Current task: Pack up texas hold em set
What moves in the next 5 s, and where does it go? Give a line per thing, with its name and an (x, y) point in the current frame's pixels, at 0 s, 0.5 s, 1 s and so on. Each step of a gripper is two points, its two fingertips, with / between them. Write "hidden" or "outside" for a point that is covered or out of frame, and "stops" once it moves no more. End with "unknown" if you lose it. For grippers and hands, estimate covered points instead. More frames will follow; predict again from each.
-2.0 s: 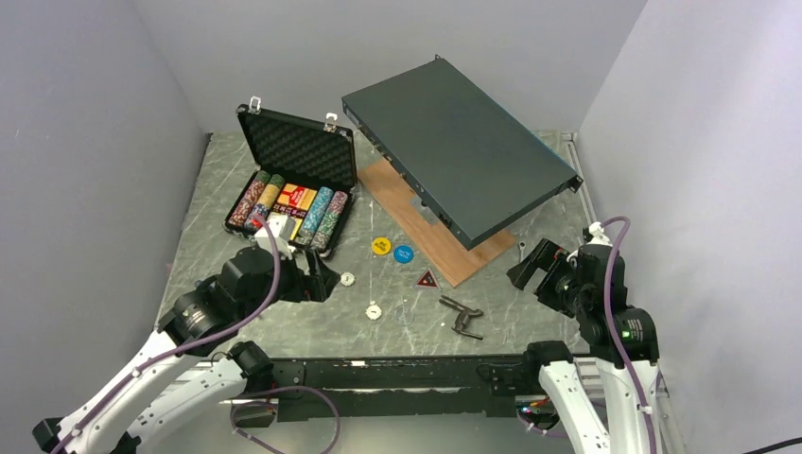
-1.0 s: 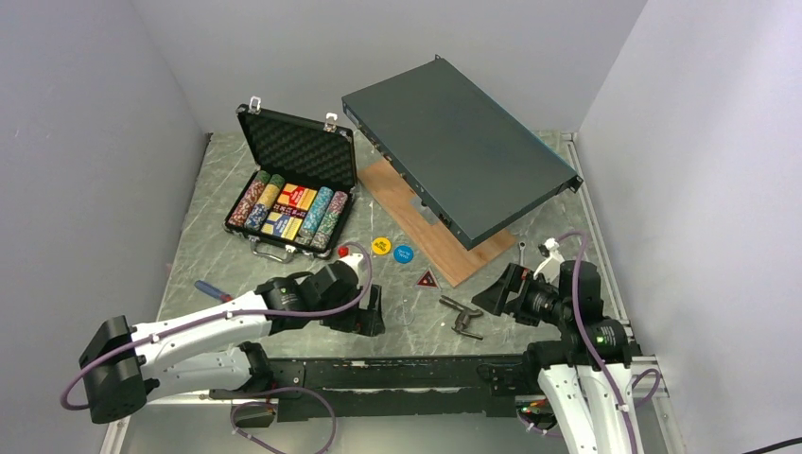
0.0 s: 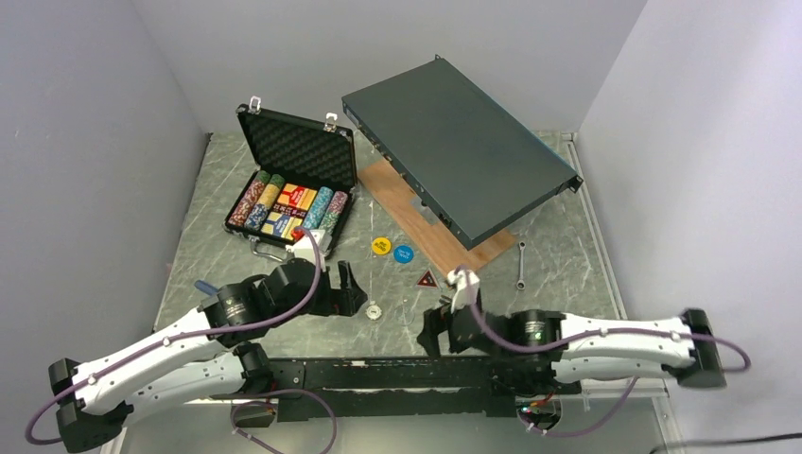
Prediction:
black and red triangular all-in marker: (426, 280) hidden (426, 280) hidden hidden hidden hidden (360, 296) hidden (360, 296) (360, 296)
robot's left gripper: (332, 292)/(366, 295) (320, 296)/(354, 296) (296, 293)/(330, 291) (284, 298)/(319, 296) (285, 299)/(320, 296) (284, 301)/(319, 298) (290, 308)/(326, 305) (311, 313)/(348, 309) (337, 299)/(374, 296) stops
robot's right gripper: (419, 337)/(451, 321) (402, 321)/(439, 306) (409, 289)/(418, 285) (435, 278)/(440, 276) (434, 280)/(438, 278) (390, 278)/(394, 275) (372, 280)/(385, 272) (377, 288)/(410, 264) (390, 286)/(420, 261) (395, 287)/(426, 262) (396, 287)/(428, 264)

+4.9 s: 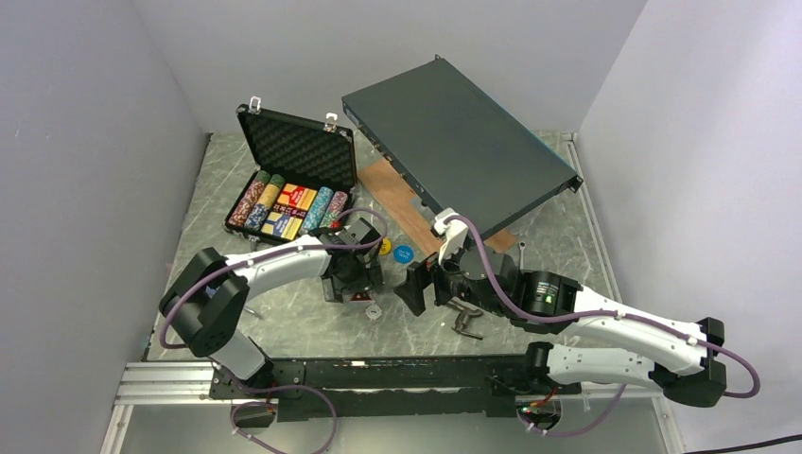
black and red triangular all-in marker: (360, 296) (360, 296) (360, 296) (360, 296) (360, 296) (352, 289) hidden (292, 199) stops
robot's left gripper: (343, 299)/(377, 291) (342, 304)/(372, 291) (343, 307)/(370, 293) (344, 307)/(369, 294) (346, 305)/(368, 295) (340, 296)/(362, 287) (310, 254)/(331, 240) (279, 219)/(294, 202) (287, 206)/(300, 189) (291, 210)/(302, 191) (291, 210)/(306, 184)

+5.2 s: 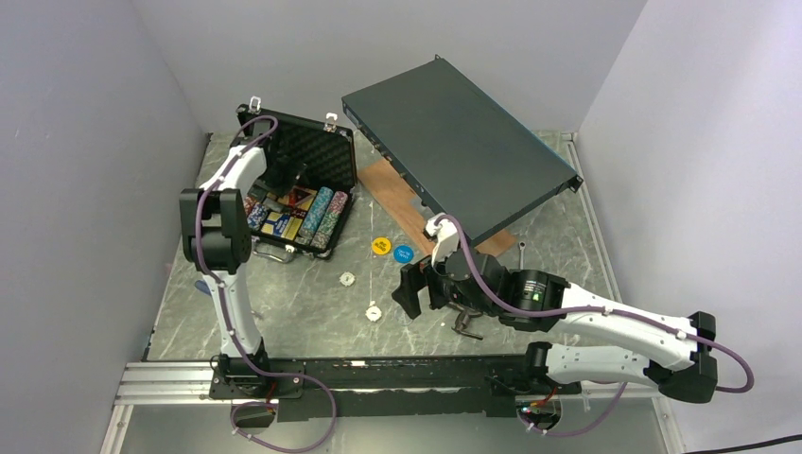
yellow big blind button: (381, 246) (381, 246) hidden hidden hidden hidden (347, 264) (336, 266) (329, 269) (327, 273) (324, 277)
white poker chip: (347, 278) (347, 278) (347, 278) (347, 278) (347, 278) (347, 278) (347, 280) (347, 287) (348, 292) stops
robot's left gripper: (289, 211)/(305, 184) (271, 221)/(291, 193) (301, 293)/(323, 276) (285, 291)/(312, 275) (284, 291)/(310, 275) (283, 290)/(310, 275) (283, 290)/(310, 275) (283, 290)/(310, 275) (283, 292)/(310, 276) (286, 294)/(312, 278) (282, 303)/(310, 288)
robot's right gripper: (394, 293)/(426, 272) (390, 295)/(422, 273) (363, 292)/(392, 275) (383, 260)/(390, 255) (394, 242)/(399, 239) (378, 247)/(383, 243) (366, 261)/(371, 257) (350, 258)/(356, 254) (335, 296)/(340, 291) (346, 266)/(361, 257) (327, 266)/(338, 259)

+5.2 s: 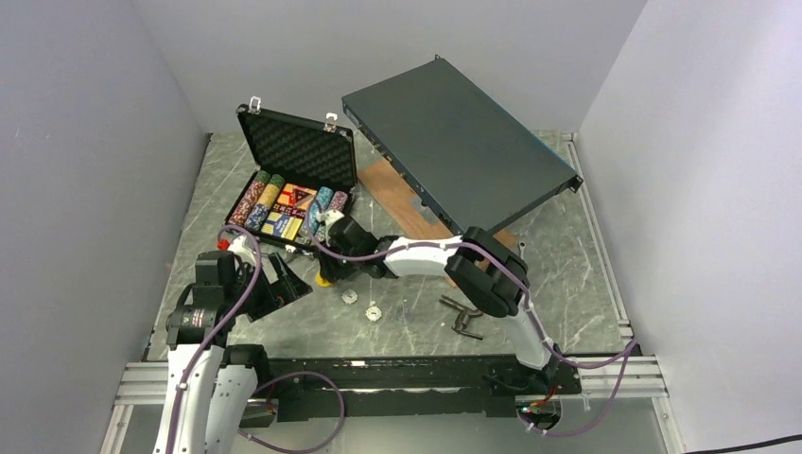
yellow big blind button: (323, 278) (313, 295) (313, 295) (313, 295) (313, 295) (312, 295) (308, 284) (296, 252) (282, 216) (289, 228) hidden
robot's left gripper: (282, 302)/(310, 287) (288, 305)/(316, 288) (292, 303)/(324, 286) (300, 301)/(328, 287) (301, 300)/(324, 288) (303, 299)/(321, 290) (300, 297)/(317, 288) (281, 236)/(296, 226) (276, 222)/(290, 213) (280, 233)/(296, 224) (272, 233)/(300, 216)
robot's right gripper: (321, 277)/(331, 271) (340, 301)/(350, 294) (375, 297)/(389, 288) (386, 300)/(400, 291) stops

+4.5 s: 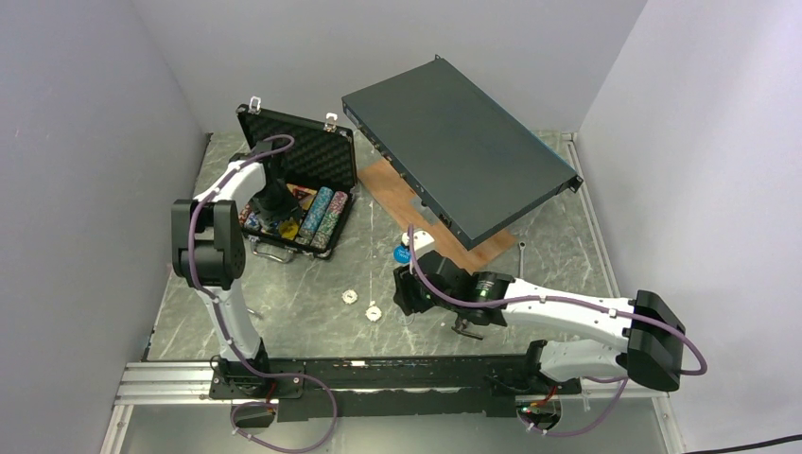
blue small blind button: (403, 253) hidden hidden hidden hidden hidden hidden hidden (332, 290) stops
robot's left gripper: (279, 234)/(297, 224) (270, 233)/(299, 215) (288, 282)/(319, 265) (292, 293)/(322, 280) (292, 292)/(322, 280) (291, 292)/(321, 280) (291, 293)/(321, 280) (271, 297)/(303, 279) (293, 297)/(324, 280) (314, 293)/(347, 283) (315, 296)/(345, 288)
robot's right gripper: (395, 298)/(409, 290) (389, 298)/(405, 289) (376, 284)/(408, 268) (381, 268)/(413, 262) (389, 258)/(416, 258) (391, 253)/(412, 252) (370, 261)/(387, 256) (321, 296)/(341, 282) (348, 303)/(375, 282) (381, 299)/(410, 283) (387, 301)/(416, 286)

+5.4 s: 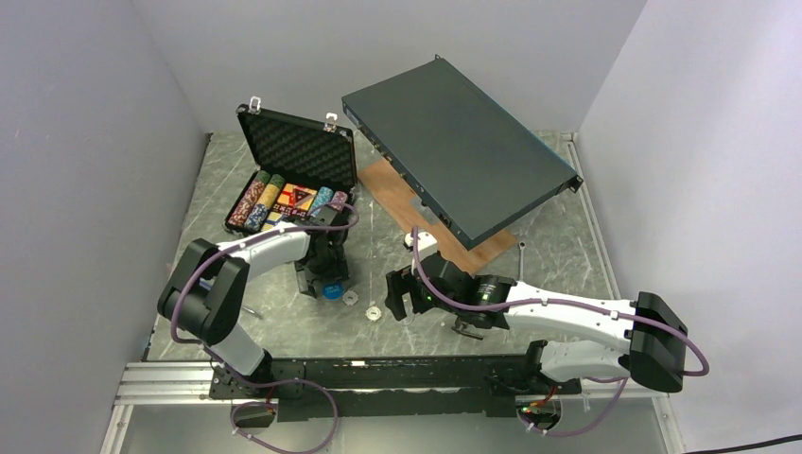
blue small blind button: (332, 290) (332, 290) (332, 290) (331, 291) (319, 273) (298, 241) (283, 220) (285, 221) (286, 222) stops
robot's left gripper: (316, 295)/(342, 288) (321, 294)/(341, 290) (321, 293)/(342, 290) (324, 292)/(341, 290) (319, 292)/(336, 290) (295, 245)/(312, 240) (277, 226)/(293, 221) (278, 227)/(293, 220) (280, 227)/(294, 220) (277, 231)/(299, 222) (274, 240)/(302, 228)

